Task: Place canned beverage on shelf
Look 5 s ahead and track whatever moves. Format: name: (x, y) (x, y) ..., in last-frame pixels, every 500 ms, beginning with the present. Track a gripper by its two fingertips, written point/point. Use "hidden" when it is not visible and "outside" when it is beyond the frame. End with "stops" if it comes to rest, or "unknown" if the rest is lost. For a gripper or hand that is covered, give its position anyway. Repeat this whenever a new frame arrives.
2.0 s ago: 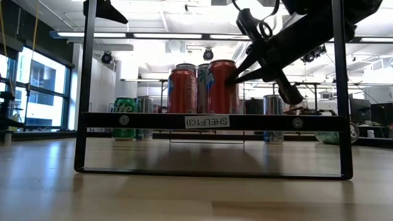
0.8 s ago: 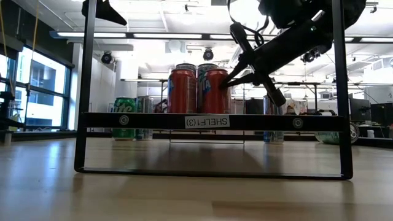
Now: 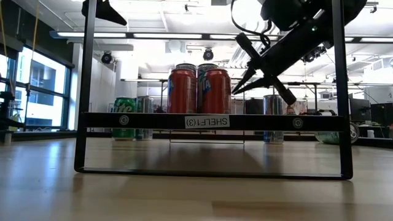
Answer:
red soda can: (216, 96) (208, 97) stops
robot's left gripper: (126, 24)/(137, 2) (126, 24)/(137, 2) (126, 24)/(137, 1) (137, 61)/(149, 46) (127, 13)/outside (124, 14)/outside (133, 20)/outside (136, 31)/(147, 3) (136, 75)/(154, 67) (138, 102)/(157, 95) (135, 109)/(153, 104)
robot's right gripper: (233, 93)/(233, 93) (223, 94)/(223, 94) (235, 80)/(235, 80) (251, 52)/(251, 52) (245, 11)/(245, 11) outside outside outside outside outside outside

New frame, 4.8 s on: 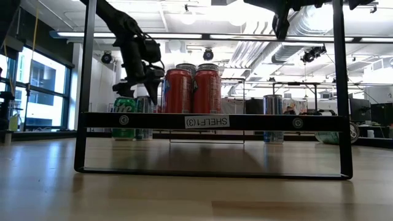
slim silver and blue can: (144, 118) (144, 118) (150, 104) (156, 69) (166, 16) (176, 0) (190, 0) (179, 23) (176, 52) (184, 55) (189, 62)
robot's left gripper: (134, 109)/(153, 103) (136, 108)/(152, 105) (141, 107)/(149, 105) (152, 57)/(159, 54) (149, 11)/(155, 4) outside outside (180, 9)/outside (180, 44)/(177, 32) (191, 43)/(189, 29) (193, 41)/(192, 26)
robot's right gripper: outside outside outside outside (244, 1)/(244, 1) outside outside outside outside outside (243, 1)/(243, 1)

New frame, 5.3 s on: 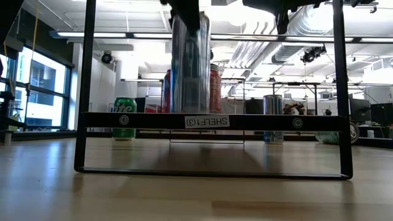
robot's left gripper: (194, 49)/(193, 35) (194, 58)/(193, 40) (190, 60)/(189, 27) (179, 14)/outside outside outside outside outside outside stops
robot's right gripper: (243, 2)/(243, 2) (243, 3)/(243, 3) (243, 3)/(243, 3) (243, 3)/(243, 3) outside outside outside outside (208, 8)/(208, 8) (214, 23)/(214, 23) (203, 44)/(203, 44)

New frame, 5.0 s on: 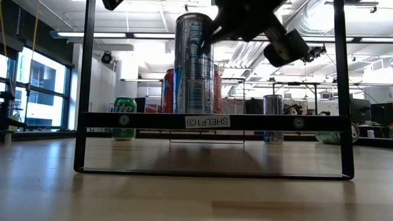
slim silver and blue can: (194, 68) (188, 72) (180, 77) (172, 81) (171, 83) (171, 87) (171, 87) (171, 87) (171, 87) (172, 87) (174, 87)
robot's left gripper: outside outside outside outside (116, 36)/(116, 36) (116, 56)/(116, 56) (133, 69)/(133, 69) (150, 89)/(150, 89) (153, 94)/(153, 94) (155, 89)/(155, 89) (157, 84)/(157, 84)
robot's right gripper: (203, 44)/(203, 44) (195, 52)/(195, 52) (180, 53)/(180, 53) (167, 63)/(167, 63) (171, 69)/(171, 69) (173, 76)/(173, 76) (184, 77)/(184, 77) (194, 69)/(194, 69) (196, 66)/(196, 66) (206, 64)/(206, 64) (204, 62)/(204, 62)

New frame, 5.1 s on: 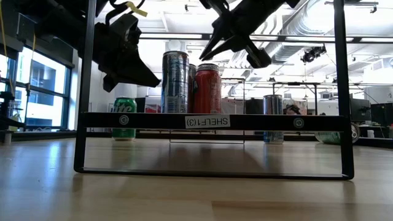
robot's left gripper: (157, 84)/(157, 84) (157, 85)/(157, 85) (158, 83)/(158, 83) (156, 80)/(156, 80) (151, 75)/(151, 75) (163, 83)/(163, 83) (156, 84)/(156, 84) (138, 38)/(138, 38) (121, 8)/(121, 8) (113, 6)/(113, 6) outside
robot's right gripper: (202, 60)/(202, 60) (191, 65)/(191, 65) (186, 68)/(186, 68) (187, 68)/(187, 68) (204, 55)/(204, 55) (216, 45)/(216, 45) (222, 40)/(222, 40) (235, 52)/(235, 52) (202, 66)/(202, 66) (204, 52)/(204, 52) (286, 34)/(286, 34)

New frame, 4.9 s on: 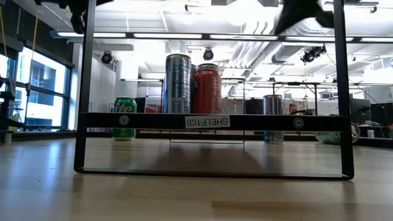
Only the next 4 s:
robot's left gripper: (114, 0)/(114, 0) outside outside outside outside outside outside outside outside
robot's right gripper: (272, 36)/(272, 36) (310, 18)/(310, 18) outside outside outside outside outside outside outside/(288, 12)

